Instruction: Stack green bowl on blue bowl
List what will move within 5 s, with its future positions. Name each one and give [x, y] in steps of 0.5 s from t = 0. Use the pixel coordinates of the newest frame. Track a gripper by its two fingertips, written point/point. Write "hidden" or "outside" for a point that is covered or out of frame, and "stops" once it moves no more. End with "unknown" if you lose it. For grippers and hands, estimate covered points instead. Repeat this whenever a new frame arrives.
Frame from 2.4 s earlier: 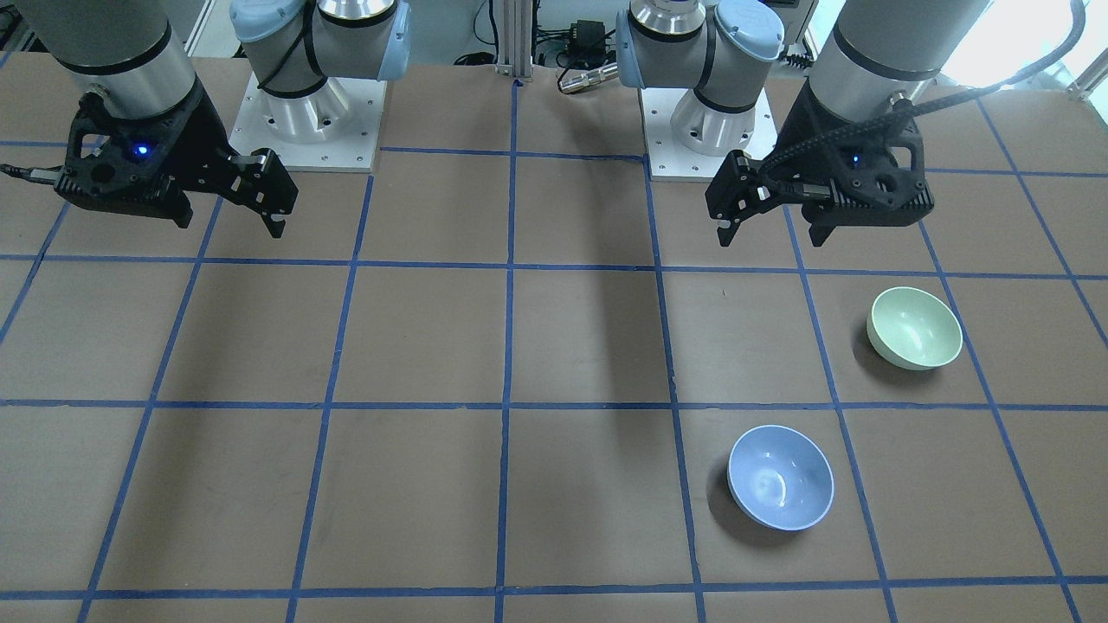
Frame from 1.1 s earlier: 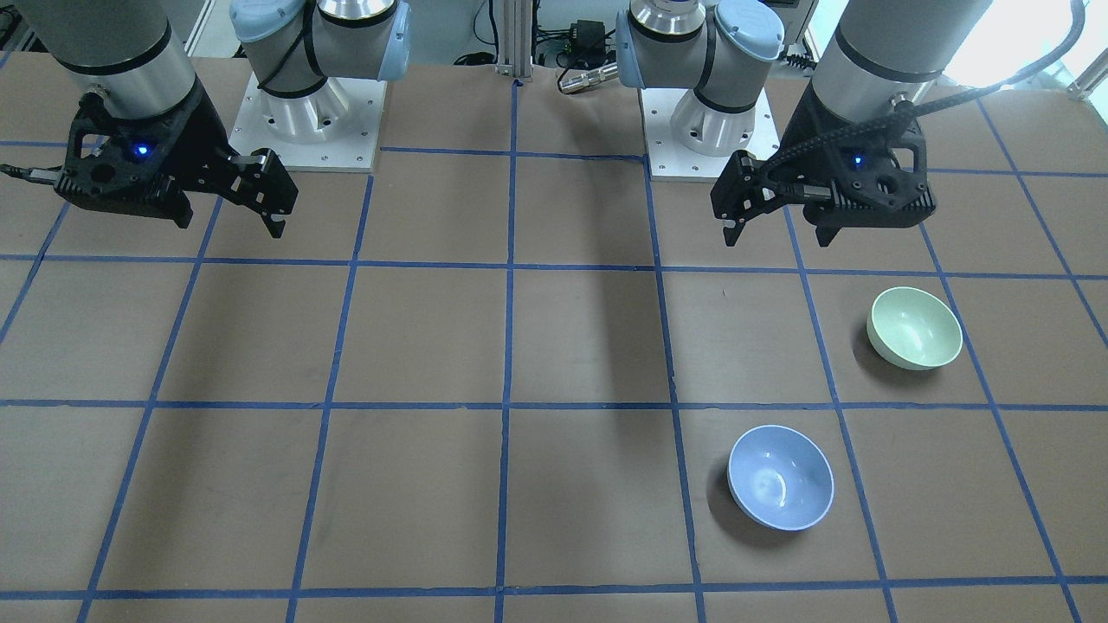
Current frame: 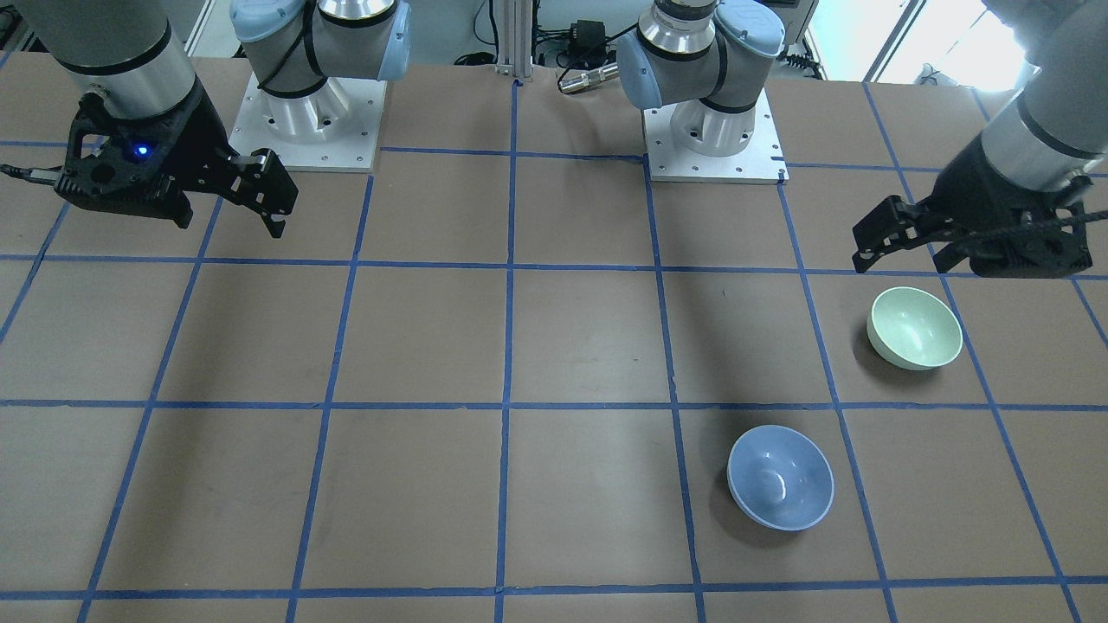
robot's left gripper: [958, 275]/[889, 274] [999, 298]/[937, 293] [1000, 311]/[946, 302] [987, 324]/[939, 317] [964, 333]/[919, 326] [950, 336]/[908, 329] [939, 337]/[906, 332] [926, 338]/[916, 336] [929, 337]/[922, 336] [932, 337]/[926, 336] [942, 336]/[937, 335]

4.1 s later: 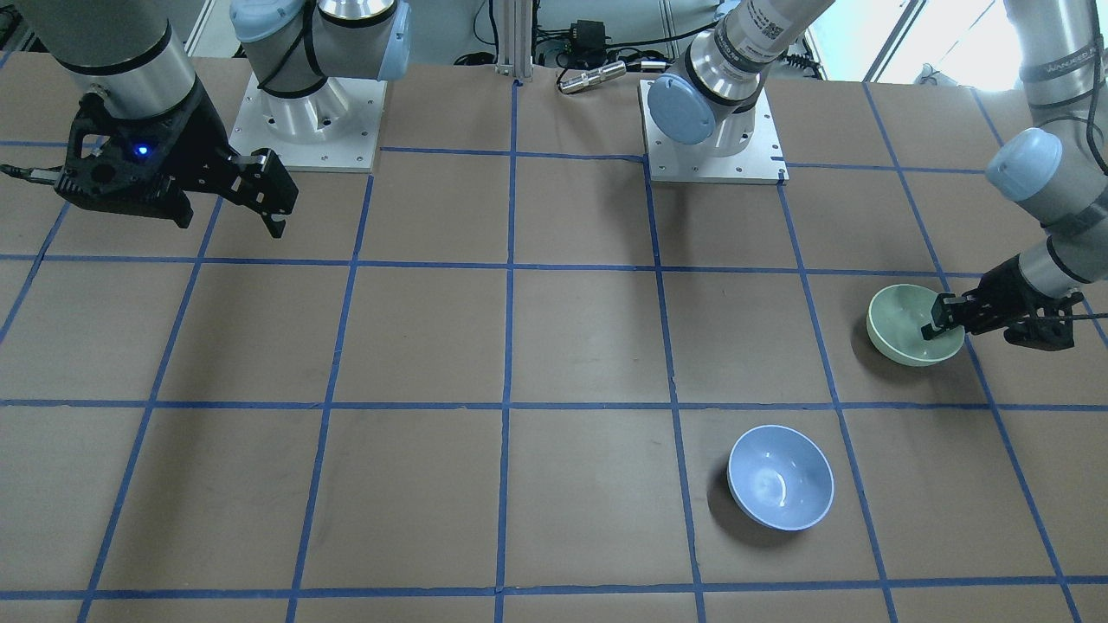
green bowl: [916, 325] [919, 325] [923, 327] [924, 346] [926, 365] [895, 385] [862, 410] [832, 443] [808, 466] [795, 470] [785, 474]
robot's left gripper: [930, 337]/[923, 336] [933, 337]/[927, 336] [944, 336]/[938, 335] [962, 344]/[956, 343] [946, 376]/[941, 374] [895, 403]/[890, 402] [856, 440]/[851, 439] [835, 465]/[830, 464] [824, 468]/[820, 468] [825, 470]/[817, 469] [838, 470]/[810, 470]

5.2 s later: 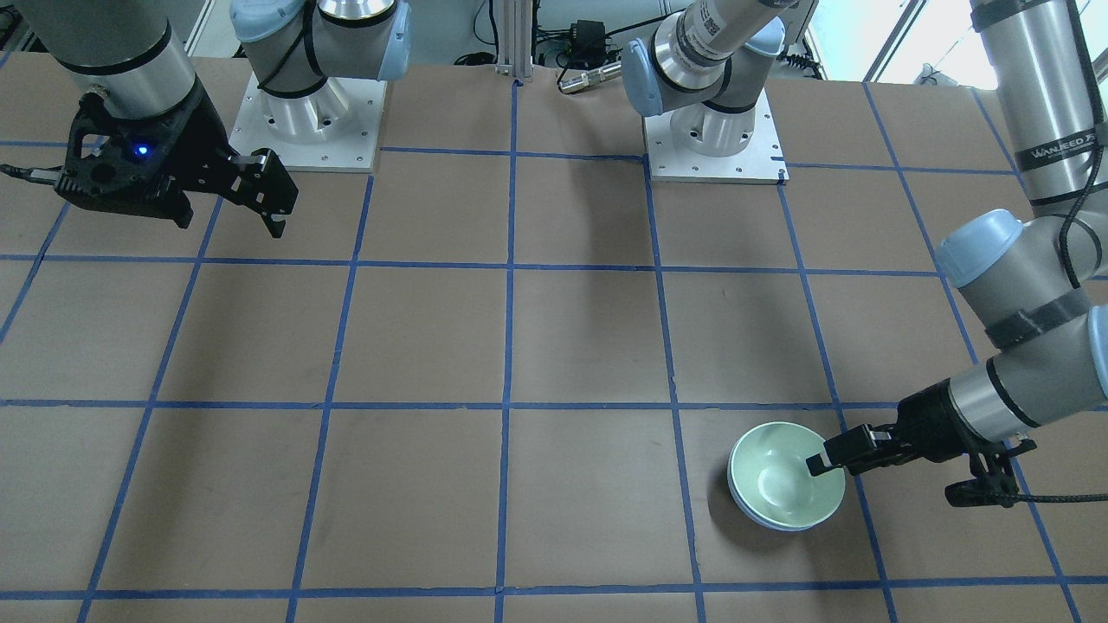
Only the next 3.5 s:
robot's left gripper: [848, 467]/[812, 467] [860, 440]/[807, 440] [846, 367]/[769, 365] [840, 272]/[755, 269] [838, 231]/[752, 228] [840, 220]/[753, 216] stops

